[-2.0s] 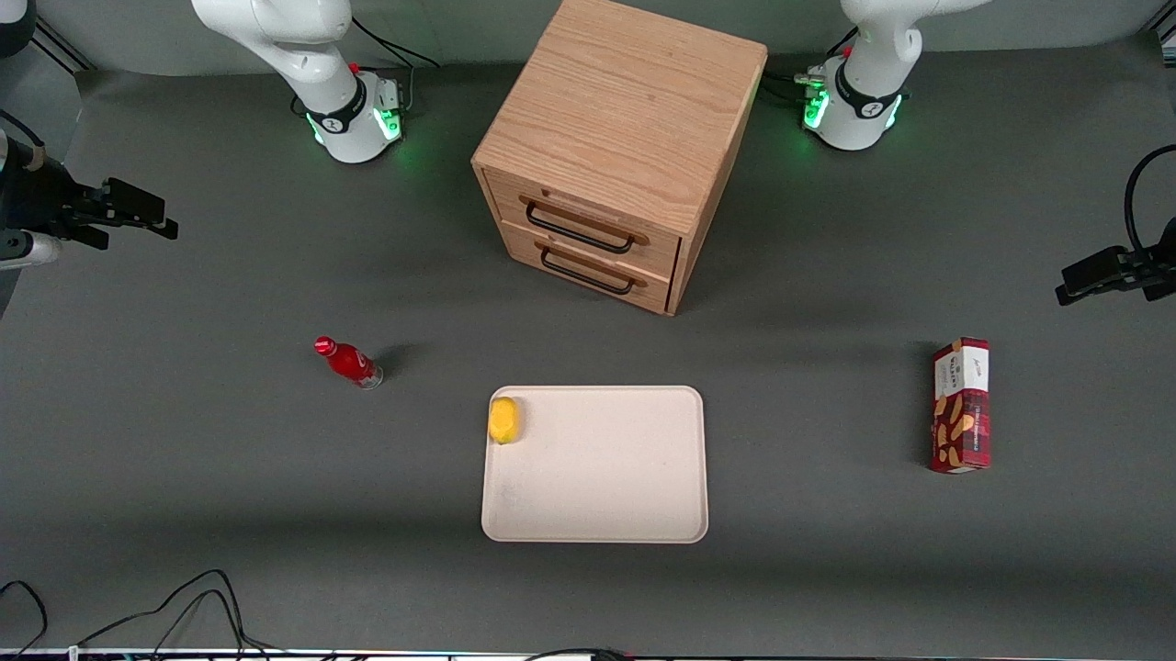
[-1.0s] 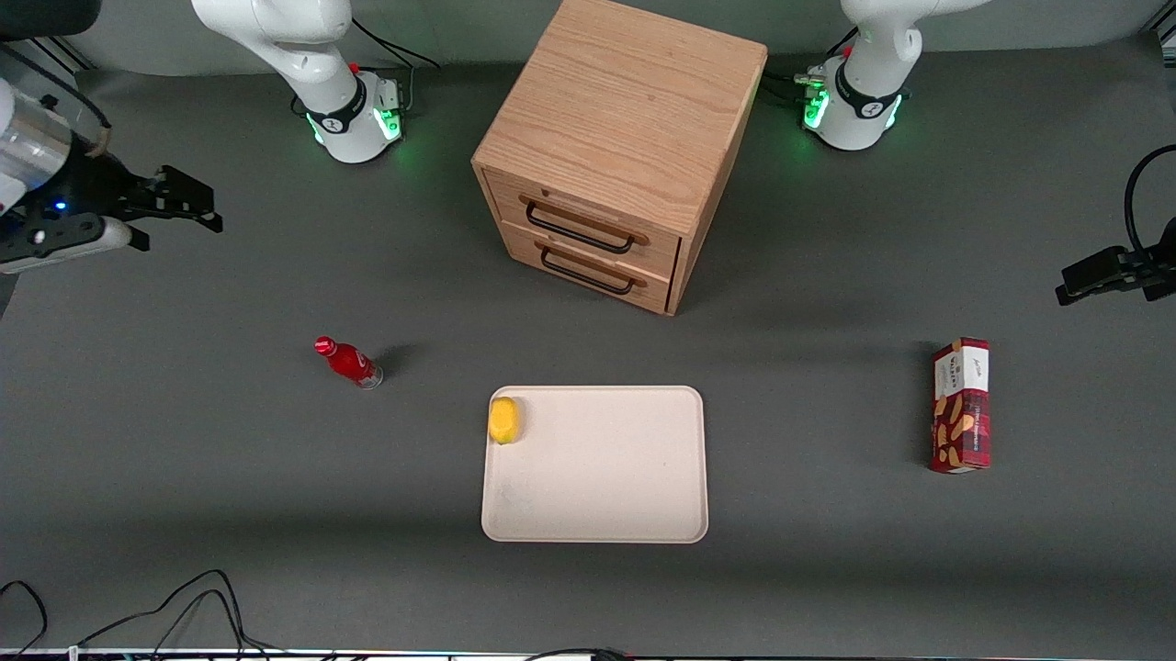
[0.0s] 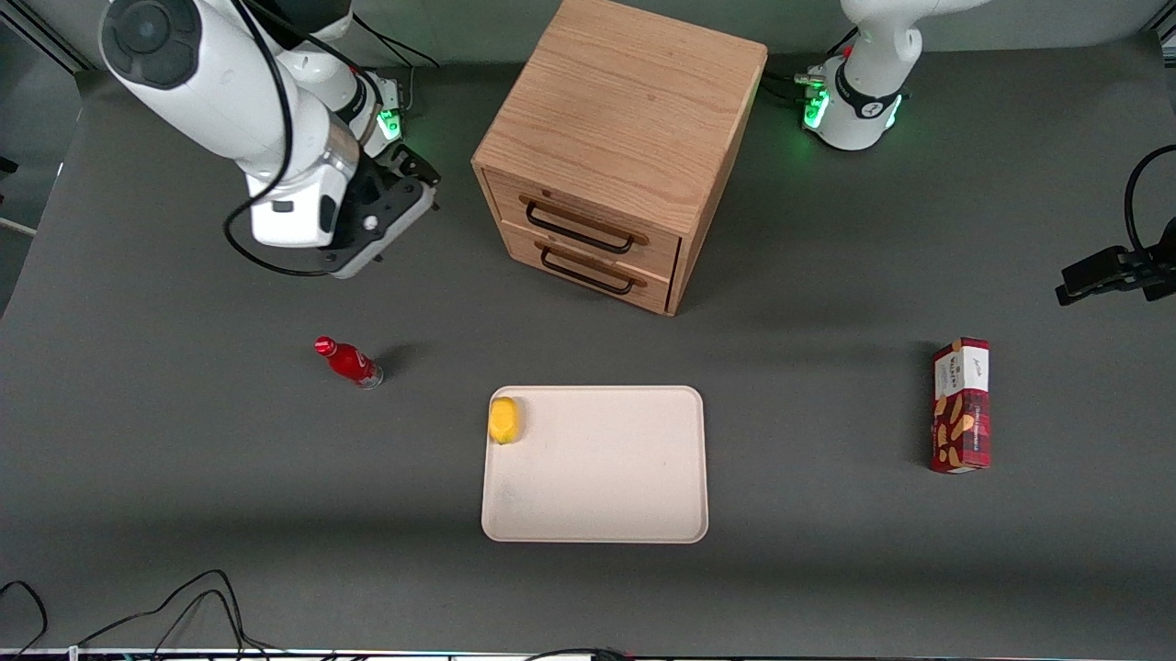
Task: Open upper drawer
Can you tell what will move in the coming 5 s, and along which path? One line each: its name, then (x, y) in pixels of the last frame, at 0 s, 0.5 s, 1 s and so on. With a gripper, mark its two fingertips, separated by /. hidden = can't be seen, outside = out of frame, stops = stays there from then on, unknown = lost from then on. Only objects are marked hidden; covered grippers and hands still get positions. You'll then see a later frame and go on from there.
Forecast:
gripper: (380, 254)/(433, 207) (469, 278)/(507, 221) (521, 290)/(553, 232) (530, 300)/(560, 245) (534, 292)/(564, 240) (540, 283)/(570, 231) (548, 273)/(577, 222) (552, 276)/(580, 225) (551, 278)/(580, 227) stops

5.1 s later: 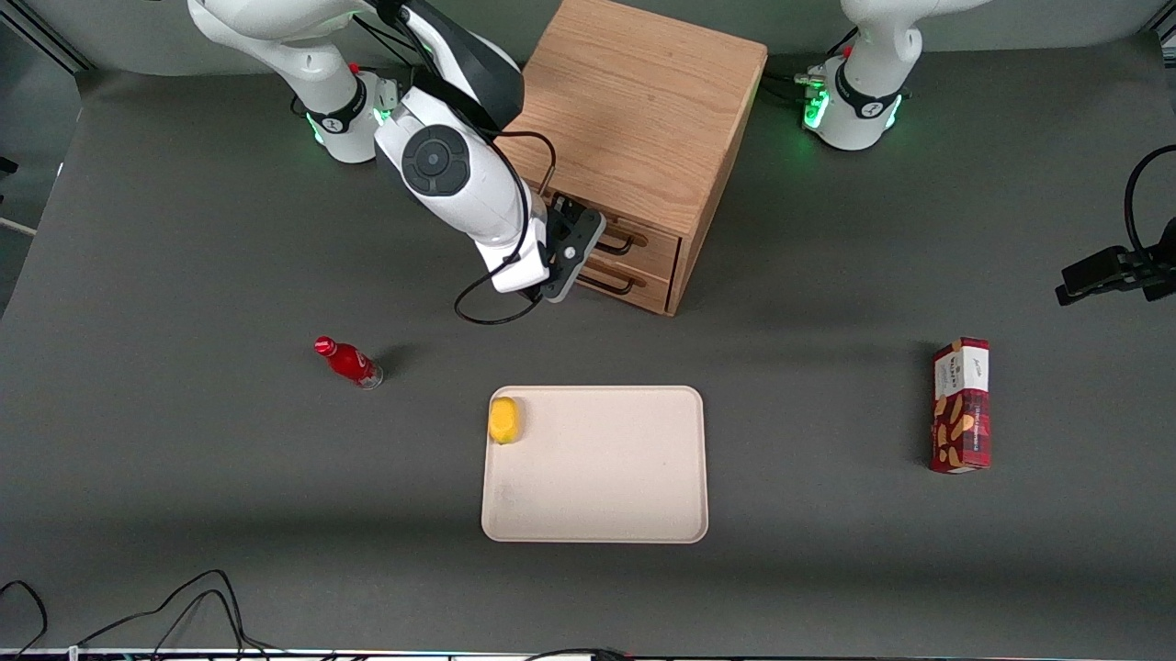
wooden upper drawer with black handle: (614, 156) (607, 171) (605, 178) (597, 193) (589, 209) (582, 226) (576, 239) (571, 251) (565, 264) (560, 274) (556, 282)
gripper: (552, 287)/(581, 237) (546, 303)/(575, 254) (544, 310)/(574, 262) (537, 327)/(568, 278) (527, 346)/(561, 298) (515, 367)/(550, 319) (507, 380)/(543, 333) (492, 391)/(531, 344) (488, 404)/(527, 358) (479, 415)/(519, 370) (468, 423)/(510, 378)

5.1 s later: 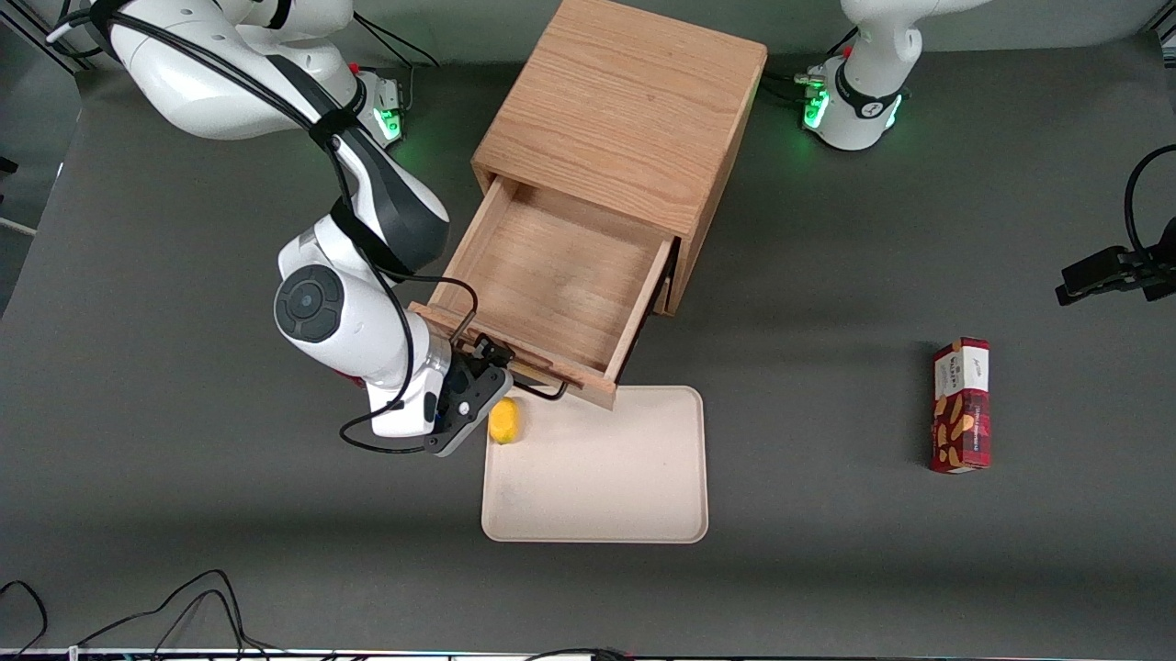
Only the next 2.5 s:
gripper: (468, 424)/(510, 378) (450, 421)/(494, 375) (421, 386)/(472, 341) (357, 310)/(417, 270) (237, 252)/(307, 229) (166, 252)/(235, 240)

